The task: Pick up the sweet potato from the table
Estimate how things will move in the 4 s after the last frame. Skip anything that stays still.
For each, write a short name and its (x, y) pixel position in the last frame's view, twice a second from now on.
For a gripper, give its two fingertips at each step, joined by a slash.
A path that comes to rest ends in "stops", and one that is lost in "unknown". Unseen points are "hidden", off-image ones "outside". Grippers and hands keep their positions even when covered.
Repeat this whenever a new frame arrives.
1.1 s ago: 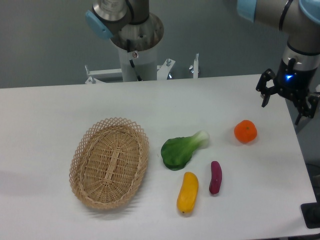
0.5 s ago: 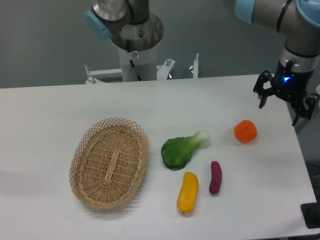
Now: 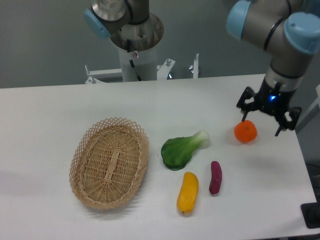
purple sweet potato: (215, 178) (215, 178) (215, 178) (215, 178) (215, 178) (215, 178) (226, 179) (253, 167) (279, 140)
black two-finger gripper: (243, 121)/(277, 136) (229, 140)/(261, 153) (216, 159)/(245, 171) (206, 170)/(234, 181) (202, 175)/(227, 185) (210, 178)/(222, 182) (221, 180)/(232, 183) (248, 168)/(259, 172) (273, 140)/(286, 145)

